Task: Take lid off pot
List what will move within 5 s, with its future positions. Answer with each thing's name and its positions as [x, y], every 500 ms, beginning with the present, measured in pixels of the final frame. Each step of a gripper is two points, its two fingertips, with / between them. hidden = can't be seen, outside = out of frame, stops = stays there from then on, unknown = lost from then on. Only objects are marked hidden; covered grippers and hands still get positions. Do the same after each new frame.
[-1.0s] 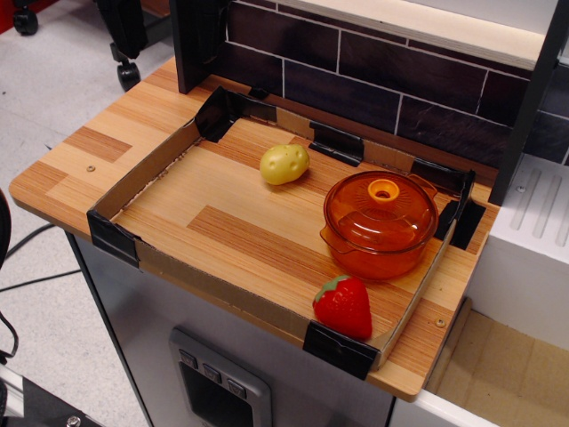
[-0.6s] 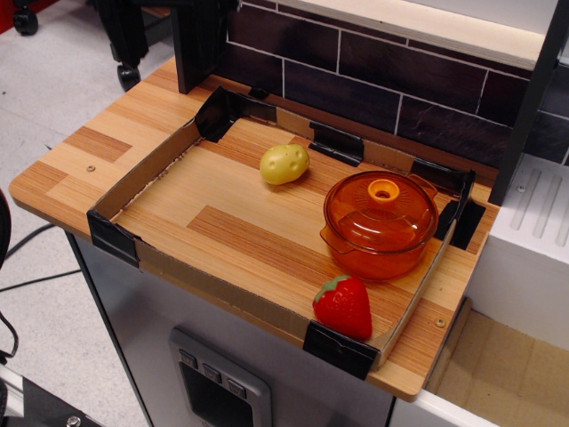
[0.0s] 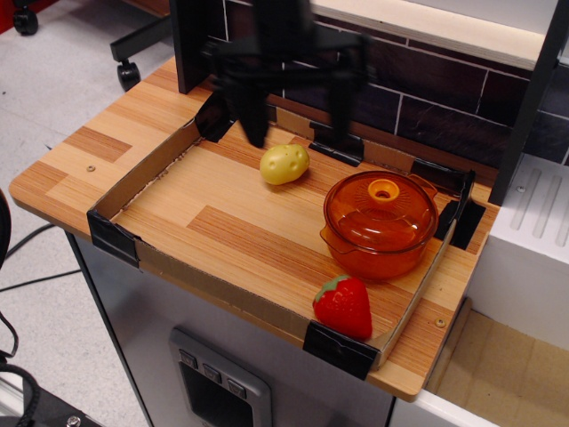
transparent orange pot lid: [380, 212] [380, 212] [380, 212] [381, 212] [383, 212] [374, 196] [336, 127] [258, 155] [204, 185] [194, 206] [195, 218]
black robot gripper: [258, 146]/[340, 142] [304, 172]/[385, 172] [350, 198]/[430, 202] [350, 206]/[422, 211] [364, 208]/[407, 211] [354, 189]/[396, 190] [313, 122]/[355, 118] [232, 149]/[271, 147] [177, 179]/[212, 180] [166, 197]/[205, 200] [153, 188]/[214, 197]

